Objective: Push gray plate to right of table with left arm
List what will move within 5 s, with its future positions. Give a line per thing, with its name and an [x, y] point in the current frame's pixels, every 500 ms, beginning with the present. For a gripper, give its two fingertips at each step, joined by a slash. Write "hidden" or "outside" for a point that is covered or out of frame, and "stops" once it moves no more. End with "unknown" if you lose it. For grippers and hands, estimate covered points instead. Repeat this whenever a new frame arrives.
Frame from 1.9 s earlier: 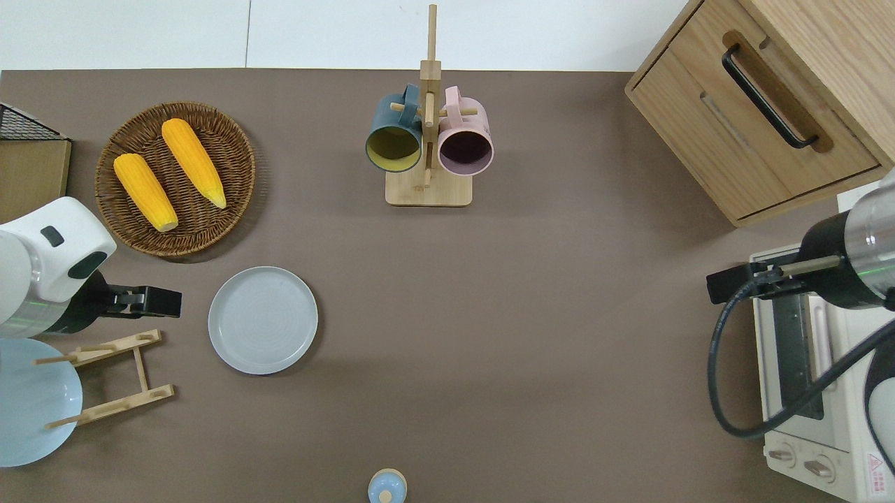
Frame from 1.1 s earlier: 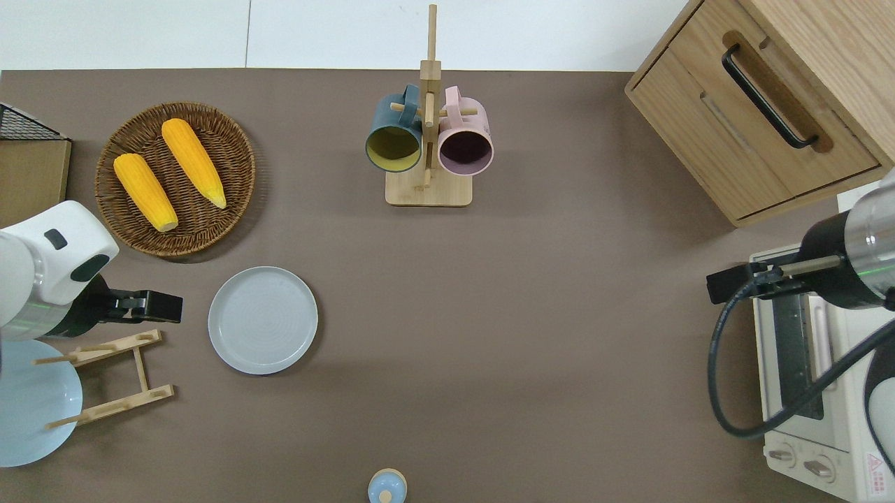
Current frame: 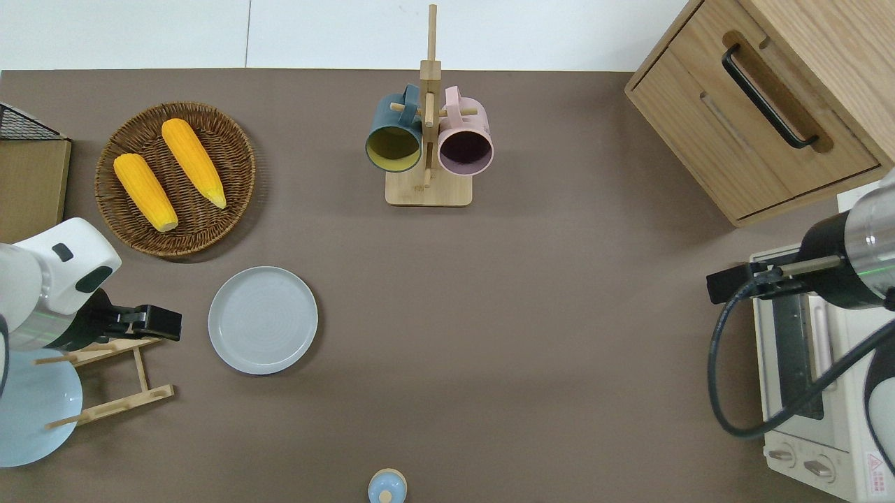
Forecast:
gray plate: [263, 320] [263, 320] [263, 320] [263, 320] [263, 320] [263, 320] [265, 320] [268, 321] [277, 321] [292, 321] [331, 320]
robot's left gripper: [177, 334]/[111, 337] [188, 340]/[126, 344] [197, 343]/[140, 351] [215, 343]/[161, 353] [228, 339]/[178, 350] [245, 335]/[197, 346] [236, 337]/[216, 342] [227, 337]/[222, 338] [229, 336]/[227, 336] [248, 336]/[246, 337] [285, 337]/[282, 338]

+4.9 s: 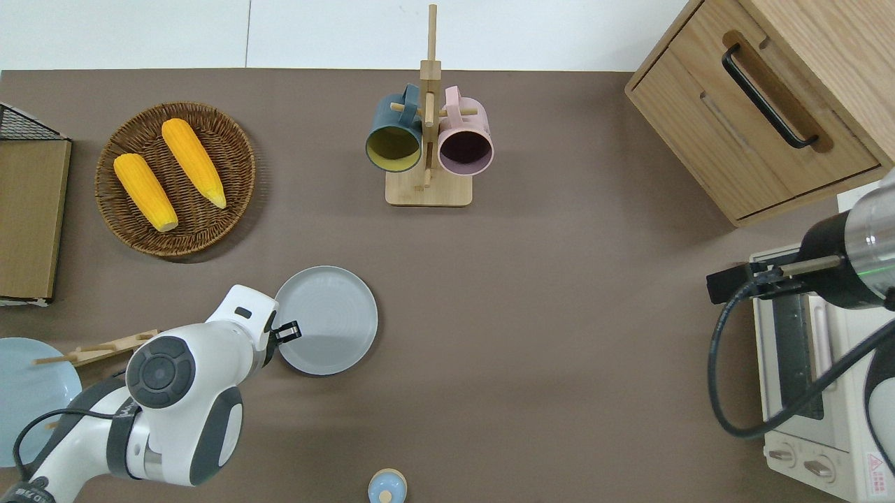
gray plate: [324, 320] [378, 320] [444, 326] [506, 331] [554, 337] [577, 344] stops
robot's left gripper: [280, 337]/[277, 338] [335, 340]/[333, 342] [405, 350]/[402, 351] [464, 355]/[462, 356] [516, 358]/[514, 359] [538, 371]/[536, 373] [540, 357]/[517, 373] [523, 326]/[478, 354] [459, 293]/[404, 312] [349, 279]/[279, 291] [235, 272]/[159, 279]

